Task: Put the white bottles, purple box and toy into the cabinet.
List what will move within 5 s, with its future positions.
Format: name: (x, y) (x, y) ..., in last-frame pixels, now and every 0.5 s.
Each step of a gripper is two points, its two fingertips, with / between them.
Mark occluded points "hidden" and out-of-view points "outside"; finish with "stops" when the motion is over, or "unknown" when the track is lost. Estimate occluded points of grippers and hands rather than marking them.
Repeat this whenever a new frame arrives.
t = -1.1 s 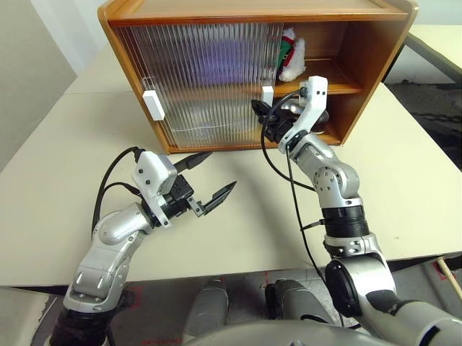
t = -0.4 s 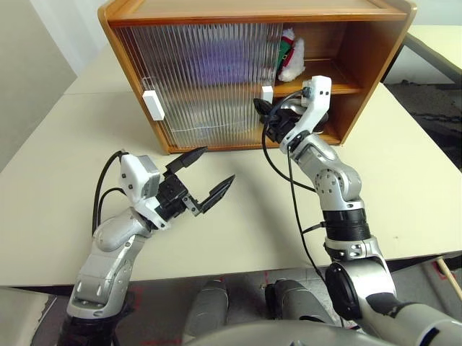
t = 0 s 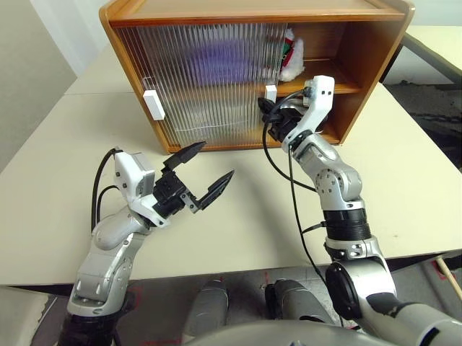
ribbed glass sliding door with white handle: (223, 82) (238, 81) (248, 84) (262, 84) (275, 84) (290, 83) (303, 82) (307, 82) (307, 82) (305, 82) (313, 82)
left gripper: (206, 141)/(234, 170) (208, 139)/(236, 169) (212, 139)/(239, 169) (212, 141)/(239, 171) (212, 143)/(238, 173) (212, 143)/(239, 173) (213, 143)/(239, 173) (214, 143)/(240, 172) (213, 144)/(240, 174) (201, 150)/(228, 178) (94, 174)/(132, 182)
right gripper: (259, 101)/(258, 97) (273, 97)/(273, 92) (287, 94)/(287, 89) (300, 92)/(301, 88) (314, 91)/(315, 86) (328, 90)/(329, 85) (342, 88)/(342, 83) (344, 87)/(345, 83) (326, 104)/(327, 100) (313, 134)/(322, 127) (360, 145)/(377, 137)

